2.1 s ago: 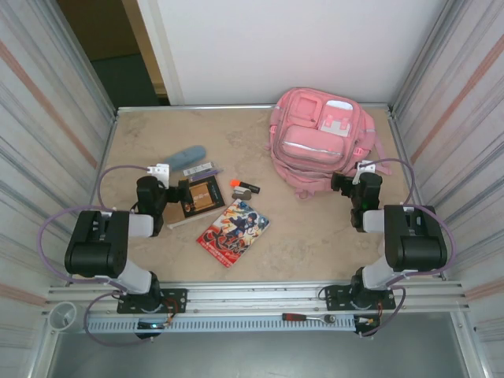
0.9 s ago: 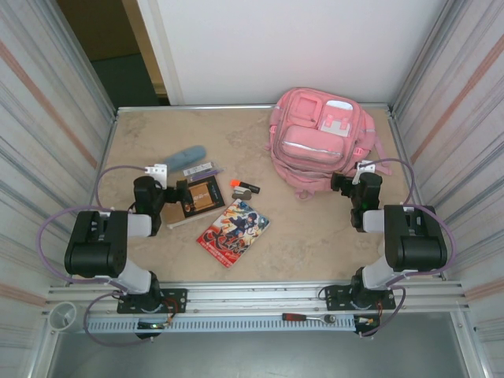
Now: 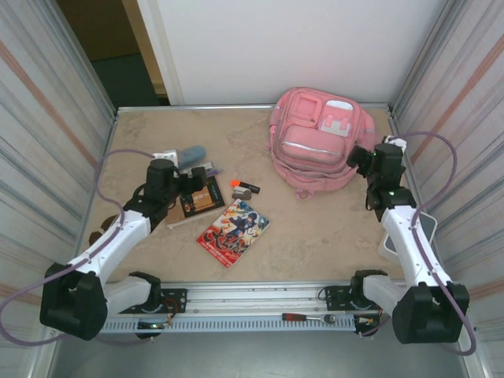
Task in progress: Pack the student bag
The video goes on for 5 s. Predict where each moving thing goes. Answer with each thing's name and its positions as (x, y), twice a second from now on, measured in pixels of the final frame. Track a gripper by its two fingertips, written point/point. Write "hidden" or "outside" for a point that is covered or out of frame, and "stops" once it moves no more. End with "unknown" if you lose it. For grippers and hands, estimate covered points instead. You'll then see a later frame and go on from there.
pink backpack: (320, 141) (320, 141) (320, 141) (311, 138) (295, 133) (291, 132) (292, 132) (293, 132) (294, 132) (294, 132) (303, 132)
red comic book: (233, 232) (233, 232) (233, 232) (233, 232) (233, 232) (233, 232) (233, 232) (232, 238) (230, 244) stops
brown and black book: (191, 202) (191, 202) (191, 202) (191, 202) (191, 202) (191, 202) (191, 202) (187, 203) (181, 205) stops
orange and black highlighter: (245, 186) (245, 186) (245, 186) (245, 186) hidden hidden hidden hidden (224, 196) stops
small gray stapler: (242, 194) (242, 194) (242, 194) (242, 194) (242, 194) (242, 194) (242, 194) (235, 199) (227, 205) stops
robot's left gripper: (174, 175)/(200, 171) (196, 172)/(223, 172) (211, 176)/(236, 179) (218, 181)/(242, 182) (230, 180)/(253, 182) (250, 183)/(267, 189) (258, 185)/(275, 193) (246, 193)/(262, 202) (240, 190)/(258, 197) (258, 177)/(277, 180) (252, 167)/(269, 167)
robot's right gripper: (360, 151)/(388, 164) (351, 151)/(371, 164) (352, 164)/(358, 170) (321, 160)/(322, 161) (309, 152)/(317, 159) (310, 160)/(319, 166) (314, 165)/(323, 172) (315, 167)/(324, 173) (326, 162)/(336, 171) (333, 149)/(339, 157) (332, 156)/(332, 156)

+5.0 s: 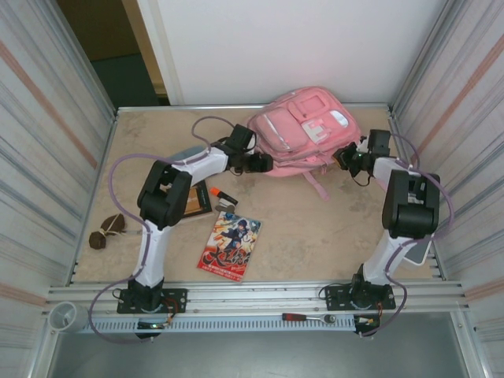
pink backpack: (303, 132) (294, 135) (288, 136) (287, 136) (287, 136) (287, 135) (289, 135) (291, 136) (289, 136) stops
robot's left gripper: (251, 167)/(269, 166) (230, 169)/(248, 169) (276, 178)/(288, 186) (288, 172)/(297, 178) (286, 166)/(293, 170) (288, 163)/(294, 166) (287, 166)/(287, 166) (281, 171)/(285, 173) (288, 174)/(293, 178) (289, 157)/(296, 161) (288, 153)/(295, 157)
robot's right gripper: (332, 156)/(332, 157) (315, 157)/(315, 158) (309, 153)/(309, 154) (309, 152)/(309, 153) (309, 152)/(309, 153) (310, 152)/(310, 152) (314, 152)/(315, 152) (317, 153)/(317, 154) (309, 149)/(309, 149) stops

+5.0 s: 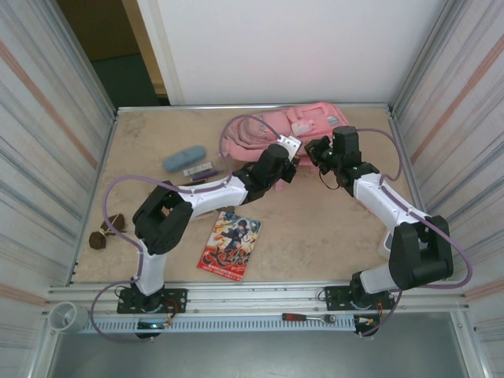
robot's left gripper: (288, 153)/(295, 157) (290, 153)/(292, 155) (283, 159)/(285, 160) (272, 161)/(274, 162) (275, 162)/(277, 163) (282, 166)/(283, 167) (277, 175)/(284, 180) (276, 171)/(281, 175) (279, 172)/(282, 173) (282, 168)/(283, 168) (277, 169)/(278, 169)

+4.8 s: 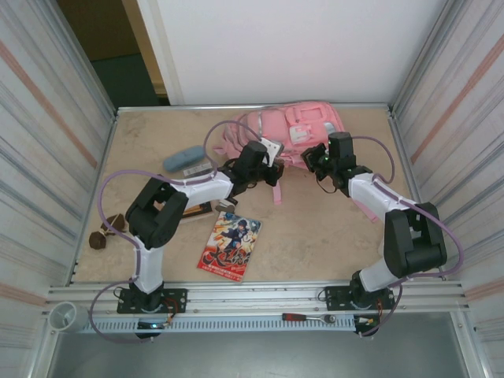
robot's left gripper: (281, 167)/(282, 168) (264, 167)/(264, 167) (282, 181)/(285, 183) (284, 175)/(286, 177) (284, 167)/(287, 170) (287, 165)/(288, 165) (275, 167)/(275, 167) (276, 172)/(281, 177) (280, 168)/(284, 173) (285, 167)/(287, 170) (288, 170)/(291, 173)

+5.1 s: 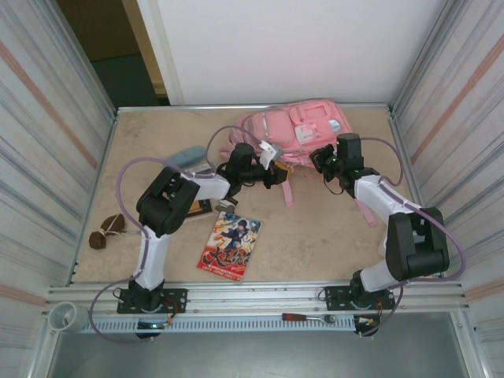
pink backpack: (293, 133) (293, 133) (293, 133) (292, 134) (292, 134) (293, 135) (294, 135) (296, 135) (298, 137) (300, 138) (301, 139)
robot's left gripper: (288, 170)/(291, 173) (288, 168)/(291, 171) (288, 169)/(289, 169) (280, 168)/(281, 168) (268, 165)/(268, 165) (269, 166)/(270, 167) (269, 164)/(272, 165) (271, 164)/(272, 165) (254, 167)/(255, 167) (256, 170)/(257, 171) (270, 172)/(271, 173)
robot's right gripper: (311, 156)/(311, 156) (311, 156)/(311, 156) (311, 156)/(311, 156) (311, 158)/(311, 158) (310, 158)/(310, 158) (310, 159)/(310, 159) (310, 159)/(311, 159) (312, 159)/(312, 159) (318, 163)/(318, 164) (325, 155)/(331, 161) (310, 165)/(331, 168)

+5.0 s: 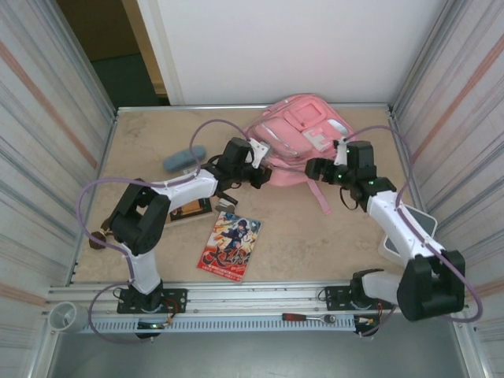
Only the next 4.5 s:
pink backpack: (301, 139) (303, 139) (306, 141) (305, 146) (306, 148) (307, 151) (307, 153) (303, 155) (301, 156) (287, 154)
robot's left gripper: (270, 172)/(271, 173) (272, 171)/(273, 172) (266, 169)/(267, 169) (256, 172)/(257, 172) (263, 174)/(264, 174) (262, 173)/(263, 173) (253, 168)/(254, 168) (253, 167)/(254, 167) (250, 165)/(251, 165) (237, 153)/(238, 153)
robot's right gripper: (309, 165)/(330, 168) (283, 178)/(298, 164) (289, 170)/(290, 169) (292, 178)/(303, 168) (274, 166)/(279, 161) (289, 167)/(289, 167) (299, 168)/(299, 168) (267, 179)/(281, 166) (268, 168)/(268, 168) (275, 158)/(275, 157)

